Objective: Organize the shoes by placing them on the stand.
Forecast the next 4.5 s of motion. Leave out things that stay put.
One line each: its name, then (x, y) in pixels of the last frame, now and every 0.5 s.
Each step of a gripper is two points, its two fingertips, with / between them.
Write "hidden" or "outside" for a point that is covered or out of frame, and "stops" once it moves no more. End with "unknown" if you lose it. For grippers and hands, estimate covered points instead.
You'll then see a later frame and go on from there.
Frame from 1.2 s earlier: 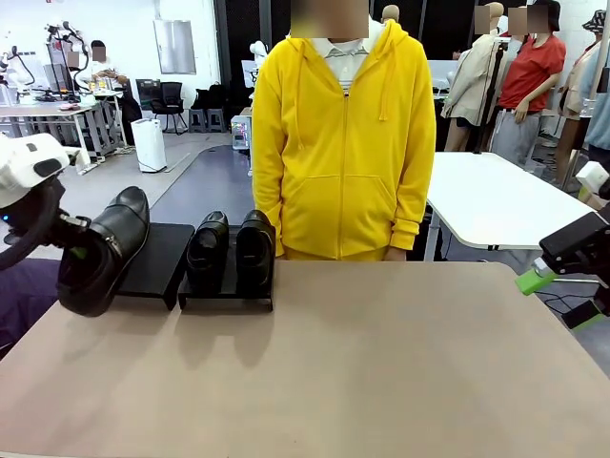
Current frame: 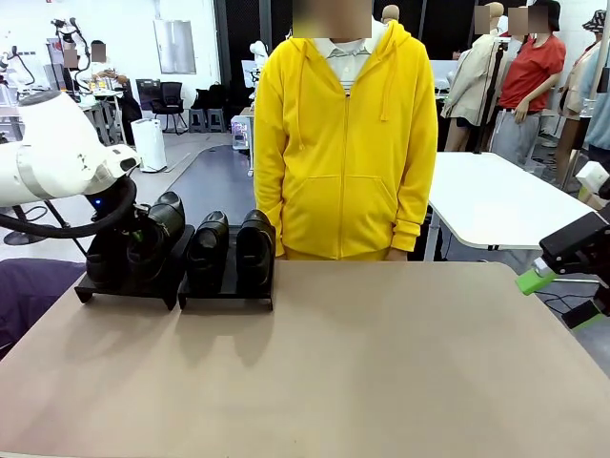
black leather shoe: (155, 237) (156, 239) (151, 244) (149, 249) stops
robot's left gripper: (139, 239)/(137, 239) (140, 240)/(138, 240) (143, 237)/(132, 237) (151, 232)/(122, 232) (151, 218)/(114, 218) (81, 221)/(33, 226) (57, 288)/(7, 308) (48, 288)/outside (52, 290)/(3, 312) (52, 290)/(3, 312)

